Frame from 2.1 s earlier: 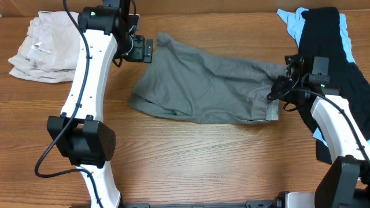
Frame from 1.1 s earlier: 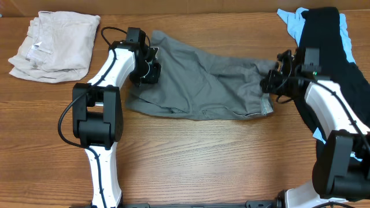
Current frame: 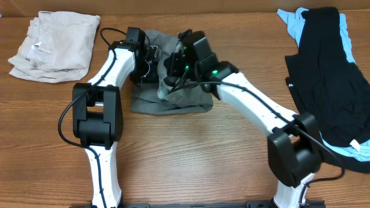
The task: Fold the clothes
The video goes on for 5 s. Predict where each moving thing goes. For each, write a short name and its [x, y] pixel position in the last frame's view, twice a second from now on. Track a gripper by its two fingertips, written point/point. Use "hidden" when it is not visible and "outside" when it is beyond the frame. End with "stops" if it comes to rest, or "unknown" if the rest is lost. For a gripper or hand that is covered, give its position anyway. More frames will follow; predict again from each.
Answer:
grey shorts: [169, 79] [167, 78] [164, 76] [156, 70] [157, 70] [157, 70] [159, 70] [163, 72] [152, 57] [127, 30] [78, 25]
robot's left gripper: [158, 80]/[158, 80] [146, 84]/[151, 83] [115, 48]/[125, 46] [108, 51]/[123, 48] [108, 65]/[133, 63] [112, 72]/[136, 71] [126, 73]/[149, 75] [139, 74]/[140, 74] [144, 56]/[145, 55] [107, 5]/[108, 5] outside
robot's right gripper: [165, 63]/[166, 63] [163, 65]/[163, 65] [153, 57]/[155, 57] [142, 65]/[165, 63] [220, 46]/[243, 55] [221, 48]/[245, 55] [221, 50]/[245, 57] [222, 53]/[247, 60] [224, 57]/[249, 64] stops

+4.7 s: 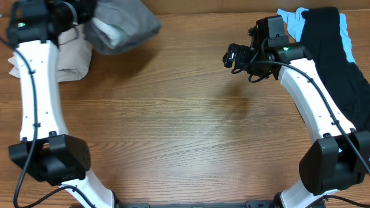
grey shorts: [120, 23] [57, 26] [54, 31] [52, 39] [50, 45] stops
robot's left gripper: [85, 2]/[87, 1] outside outside [27, 66]/[47, 45] [27, 40]/[50, 27] [67, 39]/[91, 34] [70, 40]/[94, 35] outside outside stops
robot's right gripper: [224, 60]/[249, 67] [224, 60]/[249, 67] [225, 62]/[250, 69] [225, 62]/[250, 69] [225, 63]/[250, 70] [226, 64]/[251, 71] [226, 61]/[251, 69] [235, 45]/[264, 52] [262, 61]/[297, 64] [266, 62]/[303, 67] [270, 84]/[304, 84]

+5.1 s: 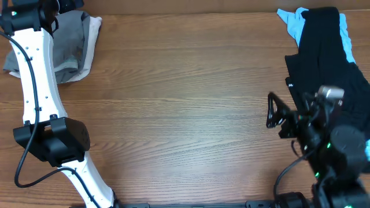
robot's left gripper: [44, 1]/outside [44, 1]/outside [44, 1]/outside [44, 1]/outside [44, 1]/outside [44, 1]/outside [46, 11]/[77, 0] [11, 24]/[55, 11] [9, 80]/[56, 64] [86, 105]/[117, 100] [94, 122]/[122, 118]
robot's right gripper: [270, 95]/[302, 95] [265, 113]/[294, 113] [265, 116]/[293, 115] stops

